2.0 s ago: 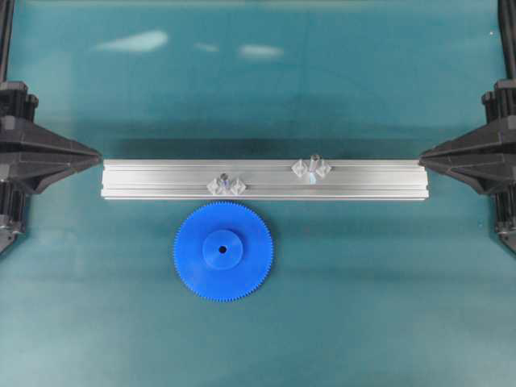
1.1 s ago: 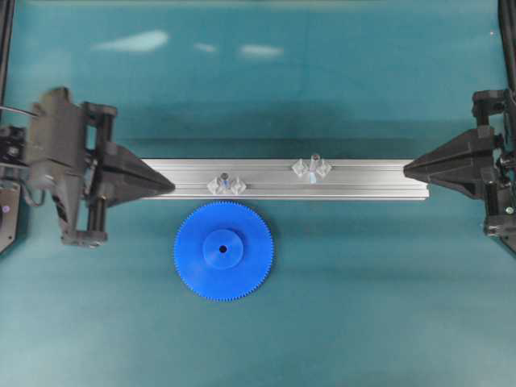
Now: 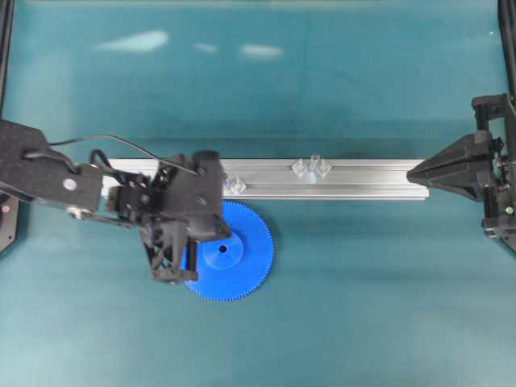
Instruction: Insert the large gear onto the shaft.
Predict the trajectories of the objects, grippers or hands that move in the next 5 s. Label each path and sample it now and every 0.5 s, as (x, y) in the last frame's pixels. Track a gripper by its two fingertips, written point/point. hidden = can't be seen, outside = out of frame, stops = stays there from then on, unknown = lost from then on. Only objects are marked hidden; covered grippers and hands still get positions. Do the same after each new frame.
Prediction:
left gripper: (231, 232)/(231, 236) (228, 233)/(227, 238) (225, 233)/(224, 238) (224, 235)/(223, 240) (224, 234)/(222, 244) (224, 231)/(222, 250) (226, 218)/(219, 269) (226, 220)/(218, 272) (226, 222)/(218, 272) (227, 223)/(218, 272) (227, 226)/(218, 271)
right gripper: (406, 173)/(406, 178) (406, 174)/(406, 179) (408, 175)/(408, 180) (411, 174)/(411, 179) (413, 174)/(413, 179) stops

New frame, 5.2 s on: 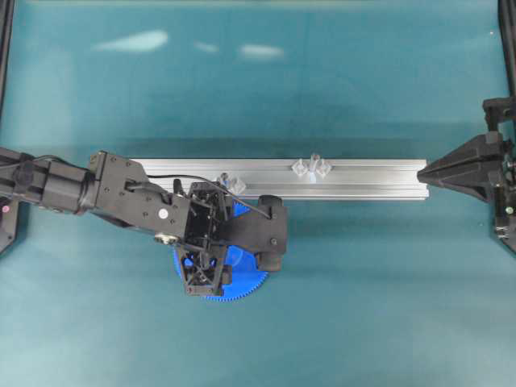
large blue gear: (223, 251) (224, 251) (227, 251) (239, 248) (256, 233) (272, 206) (288, 189) (304, 172) (314, 161) (316, 159) (316, 157)
left gripper: (227, 227)/(218, 270) (227, 230)/(219, 269) (231, 230)/(223, 269) (242, 226)/(237, 265) (259, 210)/(254, 251) (274, 183)/(271, 225) (289, 166)/(288, 208) (304, 149)/(305, 191) (314, 138)/(316, 180) (315, 137)/(318, 178) (315, 135)/(318, 176)
right gripper: (417, 173)/(417, 178) (417, 173)/(417, 178) (417, 173)/(417, 178) (417, 171)/(417, 176) (419, 170)/(419, 175) (424, 169)/(424, 174) stops

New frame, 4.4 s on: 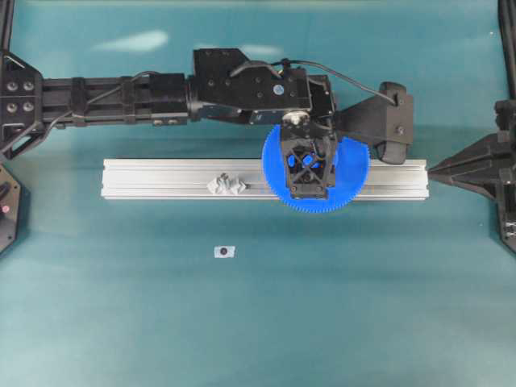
left gripper: (315, 137)/(318, 178) (315, 135)/(318, 176) (315, 133)/(318, 174) (314, 133)/(318, 174) (314, 132)/(318, 172) (312, 137)/(316, 178) (311, 139)/(316, 179) (312, 136)/(317, 180) (312, 133)/(317, 182) (313, 131)/(318, 184) (309, 127)/(314, 182)

